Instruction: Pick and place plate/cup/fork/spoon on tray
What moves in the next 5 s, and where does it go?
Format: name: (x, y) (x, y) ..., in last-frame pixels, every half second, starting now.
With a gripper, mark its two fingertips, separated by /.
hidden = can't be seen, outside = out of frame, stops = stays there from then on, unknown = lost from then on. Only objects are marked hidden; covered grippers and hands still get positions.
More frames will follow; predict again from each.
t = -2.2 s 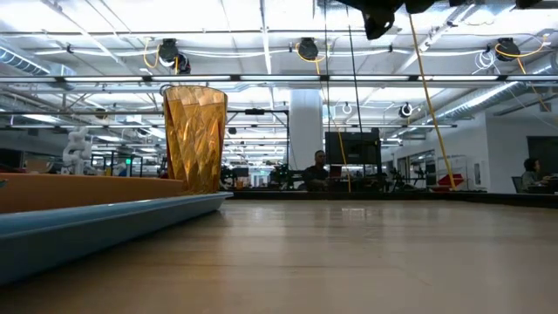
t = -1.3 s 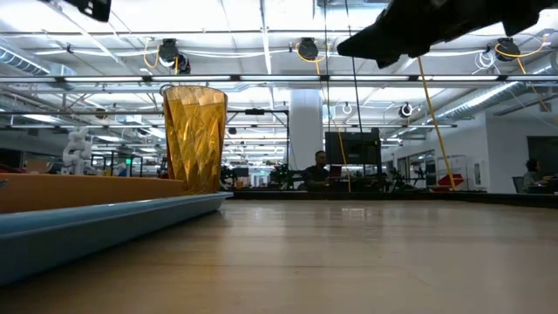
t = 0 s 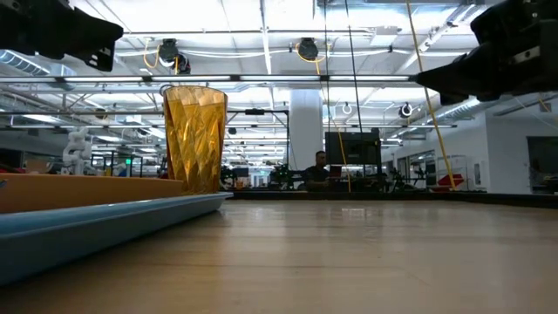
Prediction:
robot's left gripper: (118, 31)/(118, 30) (112, 39)/(112, 39) (111, 55)/(110, 55) (120, 54)/(119, 54) (128, 54)/(128, 54) (128, 55)/(128, 54) (133, 67)/(133, 67) (143, 72)/(143, 72) (131, 69)/(131, 69) (123, 67)/(123, 67) (124, 69)/(124, 68)
robot's right gripper: (414, 68)/(414, 68) (422, 66)/(422, 66) (430, 62)/(430, 62) (442, 58)/(442, 58) (434, 74)/(434, 74) (434, 82)/(434, 82) stops

